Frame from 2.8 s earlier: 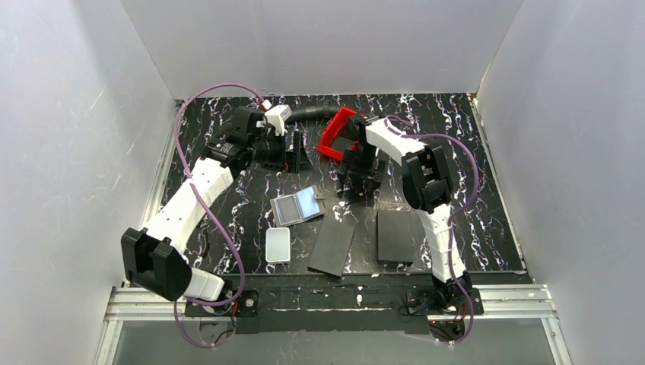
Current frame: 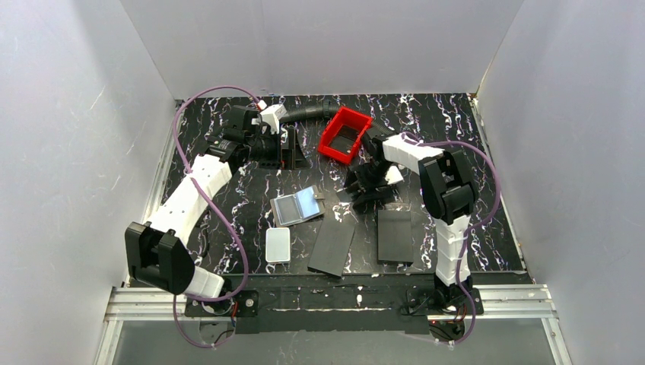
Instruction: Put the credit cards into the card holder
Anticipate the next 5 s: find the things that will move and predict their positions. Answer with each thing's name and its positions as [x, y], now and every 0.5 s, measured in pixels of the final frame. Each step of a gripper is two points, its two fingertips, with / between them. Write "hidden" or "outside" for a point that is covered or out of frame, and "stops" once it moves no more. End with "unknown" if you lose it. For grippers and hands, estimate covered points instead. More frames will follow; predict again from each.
robot's right gripper: [348, 188]/[357, 207] [349, 189]/[355, 203] [349, 189]/[355, 203] [353, 188]/[358, 199] [353, 181]/[363, 203] [347, 170]/[358, 191] [351, 177]/[363, 196] [355, 176]/[368, 195] [356, 177]/[364, 190] [360, 180]/[365, 188] [362, 157]/[376, 172]

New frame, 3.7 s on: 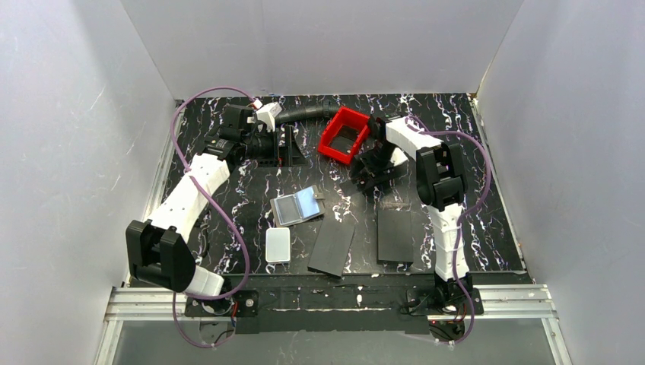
robot's left gripper: [288, 161]/[307, 162] [288, 161]/[307, 162] [288, 160]/[307, 162] [288, 161]/[307, 162] [286, 158]/[306, 161] [285, 159]/[306, 162] [285, 159]/[306, 161] [286, 158]/[306, 160] [290, 158]/[310, 160] [334, 187]/[351, 189] [343, 184]/[367, 190]
robot's right gripper: [355, 177]/[366, 193] [359, 181]/[364, 190] [363, 178]/[368, 184] [357, 155]/[381, 167] [342, 193]/[367, 182] [342, 183]/[367, 173] [343, 191]/[367, 183] [343, 190]/[367, 182] [340, 186]/[363, 178] [375, 175]/[394, 181] [391, 181]/[409, 190]

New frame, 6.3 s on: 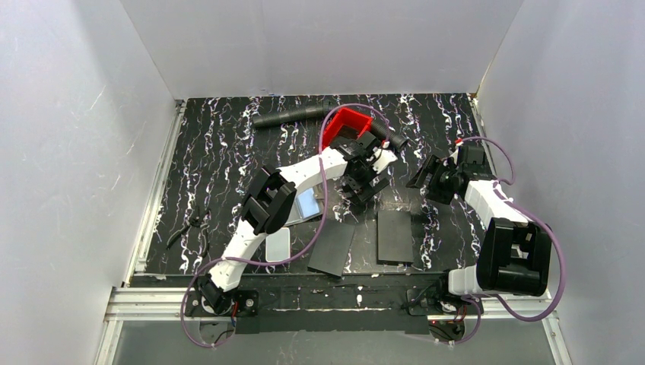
robot's left gripper: [355, 180]/[368, 200] [356, 182]/[366, 199] [359, 186]/[365, 197] [358, 187]/[362, 196] [354, 184]/[362, 197] [344, 184]/[353, 189] [344, 197]/[354, 197] [350, 198]/[358, 197] [350, 194]/[361, 193] [351, 195]/[363, 192] [352, 201]/[364, 197]
robot's right gripper: [408, 184]/[427, 195] [408, 189]/[426, 200] [408, 188]/[426, 200] [407, 188]/[426, 200] [403, 188]/[421, 201] [380, 187]/[392, 194] [368, 186]/[376, 190] [360, 188]/[366, 194] [365, 181]/[373, 187] [370, 190]/[384, 196] [357, 187]/[368, 195]

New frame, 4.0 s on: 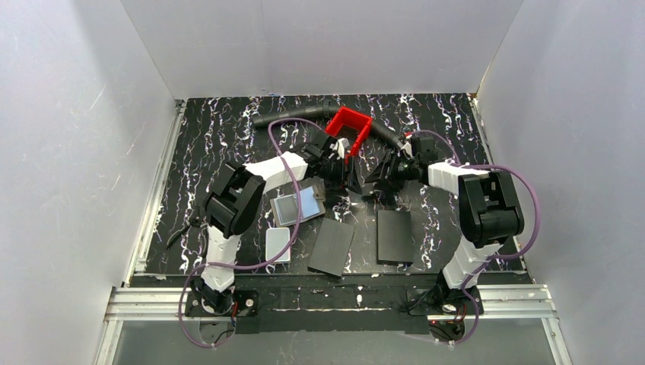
red plastic bin: [345, 134] [345, 134] [345, 134] [345, 134] [345, 134] [343, 135] [342, 140] [344, 148] [346, 149] stops
robot's left gripper: [350, 194]/[361, 192] [350, 196]/[363, 193] [352, 201]/[364, 197] [349, 199]/[365, 195] [324, 168]/[343, 163] [312, 172]/[332, 169] [306, 176]/[327, 175] [308, 179]/[328, 176] [317, 177]/[334, 171] [324, 176]/[336, 169] [326, 178]/[337, 172]
robot's right gripper: [365, 180]/[374, 187] [370, 190]/[384, 196] [357, 187]/[367, 195] [360, 182]/[371, 192] [358, 160]/[376, 168] [354, 137]/[369, 143] [355, 151]/[361, 153] [342, 161]/[361, 166] [339, 142]/[357, 131] [347, 141]/[356, 131] [343, 154]/[351, 146]

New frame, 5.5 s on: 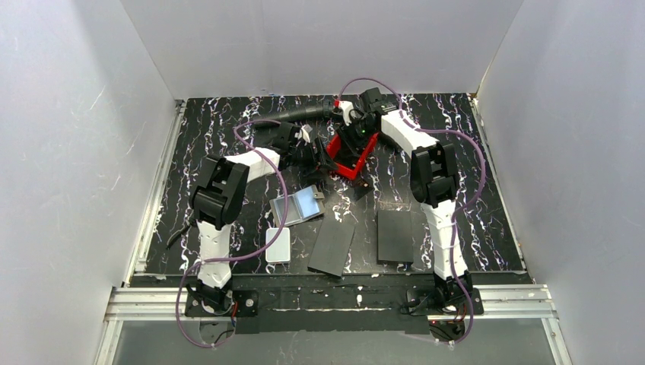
red plastic bin: [352, 152] [351, 153] [351, 154] [350, 156] [350, 156] [349, 159] [349, 164] [348, 167] [347, 168] [345, 165] [343, 162]
robot's left gripper: [327, 175]/[338, 169] [328, 176]/[338, 170] [328, 176]/[338, 170] [328, 176]/[338, 170] [328, 176]/[338, 170] [327, 176]/[338, 170] [326, 176]/[336, 170] [325, 177]/[336, 170] [323, 177]/[336, 170] [321, 164]/[335, 156] [318, 161]/[331, 152]
robot's right gripper: [340, 156]/[347, 149] [337, 158]/[343, 153] [336, 159]/[342, 154] [333, 154]/[338, 151] [340, 155]/[349, 148] [338, 163]/[343, 160] [336, 161]/[338, 160] [331, 162]/[334, 161] [333, 161]/[333, 161] [338, 142]/[338, 142] [341, 138]/[341, 138]

